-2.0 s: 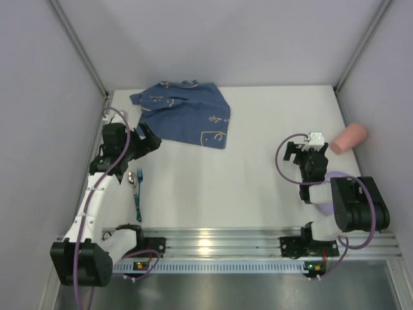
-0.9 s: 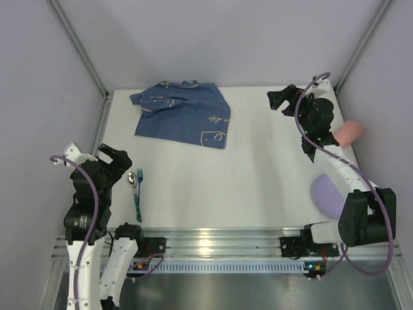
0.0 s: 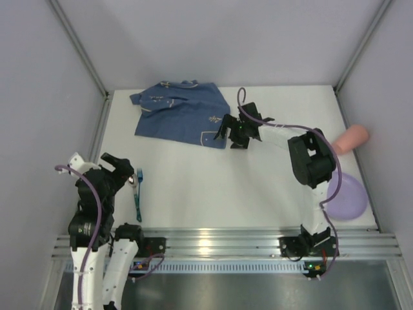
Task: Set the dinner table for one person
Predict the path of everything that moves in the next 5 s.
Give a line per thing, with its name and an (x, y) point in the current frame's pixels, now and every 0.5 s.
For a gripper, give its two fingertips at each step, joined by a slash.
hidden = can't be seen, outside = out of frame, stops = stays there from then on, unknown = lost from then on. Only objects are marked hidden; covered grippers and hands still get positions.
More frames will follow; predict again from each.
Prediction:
blue cloth placemat: (185, 114) (180, 116) (211, 145) (229, 163) (232, 170) (233, 176) (224, 172) (215, 168) (211, 167) stops
robot's left gripper: (110, 176)/(126, 160) (112, 178)/(128, 162) (117, 172)/(133, 157) (128, 163)/(144, 149) (136, 152)/(151, 140) (207, 138)/(220, 134) (201, 138)/(213, 131) (181, 131)/(196, 123) (141, 178)/(157, 171) (128, 189)/(142, 180) (130, 190)/(136, 185)
robot's right gripper: (215, 140)/(231, 147) (214, 143)/(214, 143) (276, 122)/(297, 130) (203, 172)/(215, 172) (232, 202)/(233, 201) (227, 155)/(248, 153) (242, 162)/(262, 162) (243, 162)/(263, 162) (242, 171)/(262, 170) (242, 171)/(262, 171) (251, 167)/(271, 167)

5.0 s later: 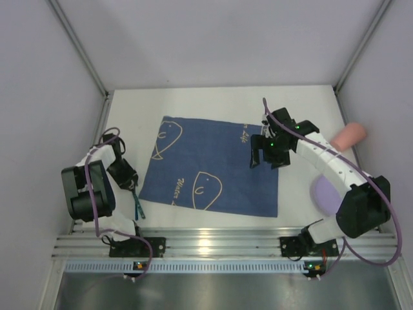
spoon with green handle: (136, 196) (135, 182) (132, 151) (144, 125) (211, 125) (256, 164) (246, 168) (242, 165) stops
blue fork: (136, 196) (130, 185) (128, 166) (128, 165) (128, 165) (128, 165) (128, 165) (128, 165) (128, 165) (129, 164) (147, 154)
robot's left gripper: (130, 190)/(136, 185) (130, 176)/(131, 175) (126, 143)/(126, 142) (130, 132)/(130, 132) (230, 126)/(230, 127) (264, 157)/(265, 157) (247, 151)/(265, 157) (135, 156)/(153, 145) (122, 183)/(139, 174) (132, 172)/(132, 172) (141, 153)/(141, 153)
robot's right gripper: (252, 167)/(272, 167) (250, 161)/(269, 162) (249, 162)/(268, 163) (250, 165)/(269, 165) (261, 159)/(282, 162) (287, 158)/(310, 164) (285, 163)/(307, 168) (283, 163)/(305, 168) (280, 164)/(302, 169) (279, 162)/(301, 167) (278, 161)/(299, 166)

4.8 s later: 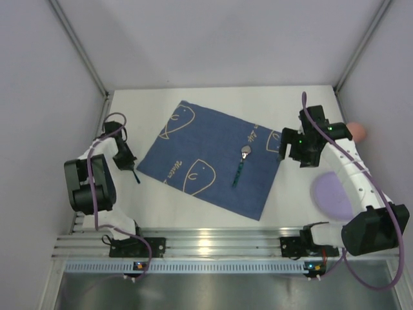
blue cloth placemat: (213, 160) (213, 160) (213, 160) (213, 160) (209, 164) (206, 167) stops
blue fork: (130, 163) (181, 136) (192, 137) (193, 138) (186, 147) (182, 154) stops
purple plate: (337, 195) (337, 195) (337, 195) (338, 195) (338, 195) (334, 192) (315, 182) (305, 177) (307, 177) (285, 165) (231, 159)
robot's left gripper: (133, 168)/(133, 168) (180, 133)/(180, 133) (179, 137)/(198, 141) (148, 146)/(157, 145) (150, 157)/(150, 157) (133, 177)/(153, 171) (131, 172)/(151, 164) (129, 173)/(150, 164) (128, 175)/(149, 166) (125, 173)/(147, 164) (123, 174)/(145, 165)
robot's right gripper: (278, 160)/(300, 165) (277, 161)/(298, 166) (278, 160)/(301, 166) (301, 150)/(324, 160) (325, 177)/(345, 192) (323, 182)/(324, 183) (287, 163)/(287, 163) (269, 154)/(288, 159) (281, 170)/(290, 172) (269, 149)/(270, 149) (198, 158)/(198, 158)

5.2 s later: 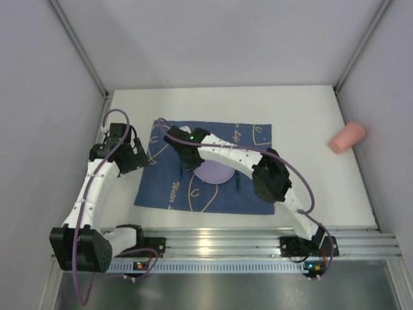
pink cup: (348, 138) (348, 138) (348, 138) (348, 138) (349, 138) (348, 137) (327, 134) (230, 129) (211, 152) (209, 143) (212, 146)
robot's left gripper: (120, 175)/(142, 166) (118, 176)/(141, 167) (124, 174)/(147, 166) (127, 174)/(149, 166) (127, 167)/(150, 161) (128, 165)/(150, 159) (132, 165)/(154, 159) (168, 129)/(180, 117) (192, 126)/(195, 113) (200, 130)/(201, 125) (198, 130)/(198, 130)
robot's right gripper: (192, 169)/(193, 169) (184, 160)/(205, 152) (325, 116)/(345, 129) (332, 139)/(351, 151) (332, 144)/(349, 156) (333, 141)/(349, 151) (318, 139)/(331, 147) (221, 148)/(232, 148) (209, 168)/(219, 165) (208, 162)/(218, 158) (210, 158)/(223, 152)

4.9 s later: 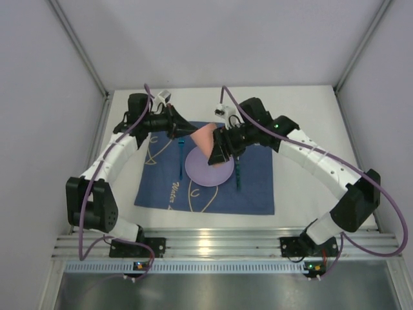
pink cup: (210, 143) (226, 166) (216, 167) (211, 171) (206, 166) (204, 161) (207, 160) (206, 161) (204, 158) (209, 119) (249, 123)
robot's left gripper: (199, 129)/(199, 129) (207, 131)/(207, 131) (207, 129)/(207, 129) (196, 136)/(196, 136) (188, 143)/(188, 143) (184, 148)/(184, 148) (182, 152)/(182, 152) (182, 155)/(182, 155) (169, 156)/(188, 151) (156, 155)/(178, 148) (154, 165)/(176, 158)
robot's right gripper: (210, 161)/(220, 156) (241, 136)/(263, 133) (248, 183)/(267, 185) (228, 170)/(245, 167) (217, 171)/(233, 163) (213, 168)/(225, 162) (202, 157)/(218, 157) (204, 164)/(220, 170) (201, 159)/(210, 165) (202, 128)/(202, 128) (259, 120)/(259, 120)

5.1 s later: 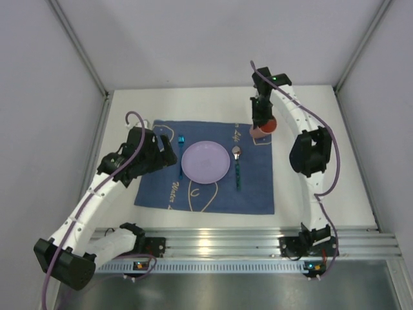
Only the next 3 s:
robot's left gripper: (155, 166)/(176, 158) (156, 165)/(177, 157) (162, 164)/(183, 157) (162, 164)/(183, 157) (159, 163)/(180, 155) (159, 161)/(180, 154) (130, 158)/(154, 152)
robot's right gripper: (256, 129)/(257, 129) (246, 135)/(267, 134) (242, 123)/(264, 121) (234, 129)/(255, 128) (228, 132)/(249, 130) (236, 123)/(258, 119) (258, 113)/(283, 112)

